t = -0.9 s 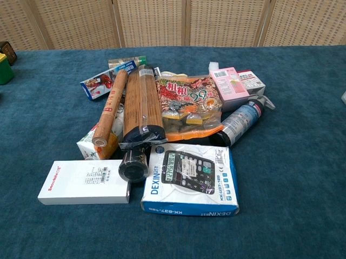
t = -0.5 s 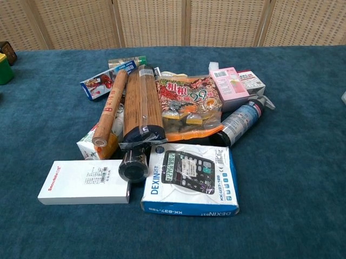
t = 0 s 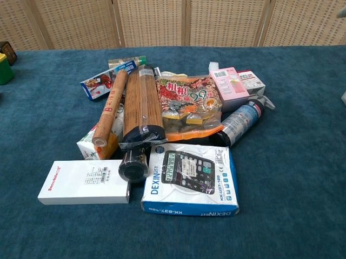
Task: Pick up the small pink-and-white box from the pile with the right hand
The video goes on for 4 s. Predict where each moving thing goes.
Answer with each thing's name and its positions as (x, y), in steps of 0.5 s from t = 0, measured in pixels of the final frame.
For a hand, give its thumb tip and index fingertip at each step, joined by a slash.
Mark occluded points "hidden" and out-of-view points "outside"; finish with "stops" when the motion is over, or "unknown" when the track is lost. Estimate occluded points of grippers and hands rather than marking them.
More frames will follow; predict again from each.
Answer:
small pink-and-white box: (250, 84) (250, 84) (250, 84) (250, 84) (250, 84) (250, 84) (255, 84) (264, 72) (275, 37)
black pump bottle: (241, 121) (241, 121) (241, 121) (241, 121) (241, 121) (246, 118) (247, 119) (252, 112) (256, 114)
right robot hand: (345, 49)/(338, 15) (285, 59)/(271, 27) (249, 69)/(234, 40) (250, 87)/(230, 58) (258, 96)/(236, 69) (261, 99)/(235, 69) (262, 95)/(238, 72) (270, 83)/(247, 58) (282, 50)/(258, 20)

